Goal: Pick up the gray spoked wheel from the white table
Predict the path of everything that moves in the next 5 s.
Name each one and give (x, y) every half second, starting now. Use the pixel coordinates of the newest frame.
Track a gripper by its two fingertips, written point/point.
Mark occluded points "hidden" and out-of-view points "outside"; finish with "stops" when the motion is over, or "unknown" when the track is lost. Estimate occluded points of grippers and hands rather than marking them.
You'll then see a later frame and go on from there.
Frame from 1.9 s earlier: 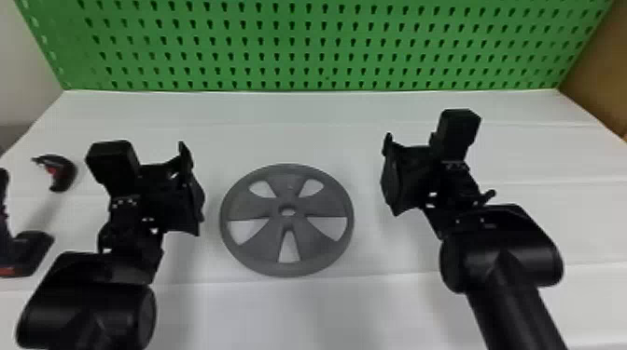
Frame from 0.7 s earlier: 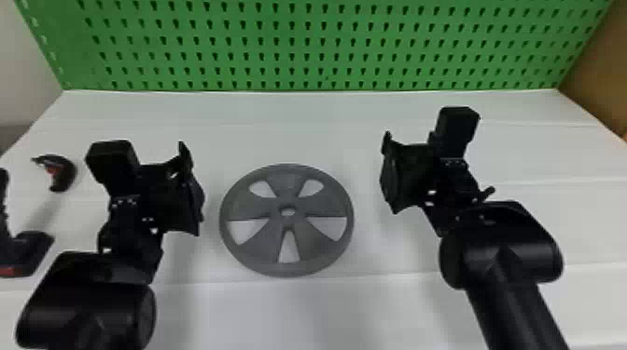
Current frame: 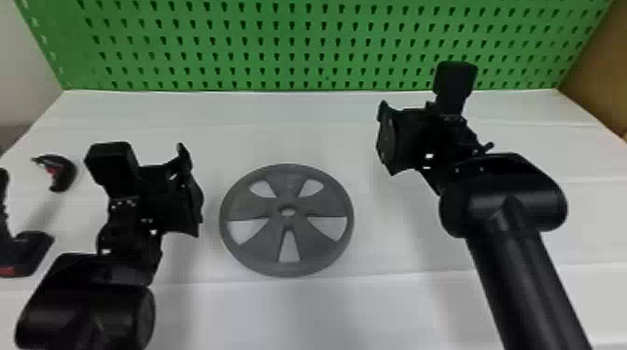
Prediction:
robot's right gripper: (384, 104)/(424, 104) (385, 98)/(425, 96) (395, 117)/(434, 116) (409, 147)/(450, 146) (402, 163)/(441, 165) (390, 180)/(428, 183) (396, 190)/(434, 191) (393, 195)/(431, 196) (379, 203)/(415, 200) (360, 218)/(395, 209) (351, 214)/(384, 203)

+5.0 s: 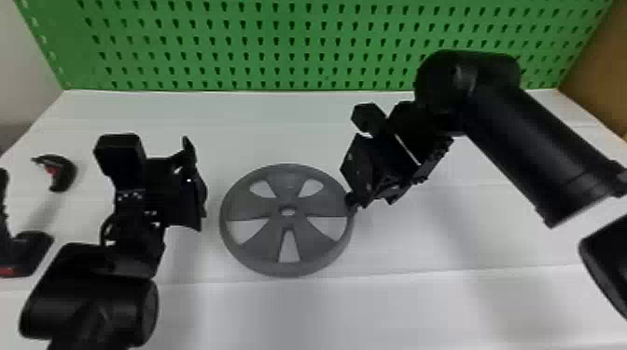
robot's right gripper: (351, 214)/(384, 203) (342, 221)/(375, 206) (339, 225)/(371, 210) (336, 231)/(369, 219) (342, 229)/(376, 222) (350, 230)/(385, 220) (347, 222)/(384, 212) (325, 228)/(365, 227) (323, 218)/(363, 225) (329, 220)/(369, 228) (329, 221)/(368, 231)

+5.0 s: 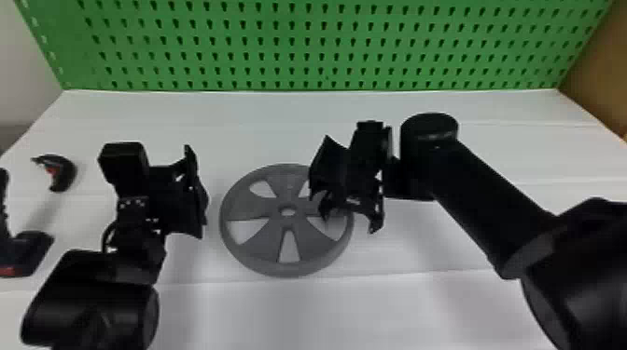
gray spoked wheel: (287, 218) (287, 218) (287, 218) (287, 218) (288, 219) (286, 219) (286, 215) (292, 197) (298, 187) (303, 185) (318, 154)
robot's right gripper: (329, 221)/(368, 231) (334, 226)/(372, 237) (336, 229)/(373, 240) (337, 230)/(364, 238) (344, 234)/(354, 237) (345, 235)/(350, 236) (345, 233)/(350, 235) (353, 215)/(358, 216) (361, 202)/(366, 203) (364, 201)/(369, 203) (375, 169)/(380, 170)

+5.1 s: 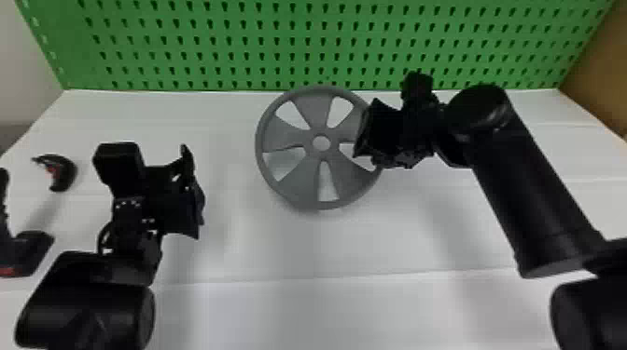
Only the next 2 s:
gray spoked wheel: (320, 147) (318, 117) (327, 108) (324, 116) (334, 119)
robot's left gripper: (129, 152)/(186, 149) (121, 149)/(180, 146) (115, 146)/(175, 142) (117, 140)/(177, 136) (125, 136)/(183, 136)
robot's right gripper: (378, 161)/(382, 163) (376, 127)/(380, 128) (389, 108)/(393, 108) (389, 114)/(394, 114) (400, 124)/(405, 125)

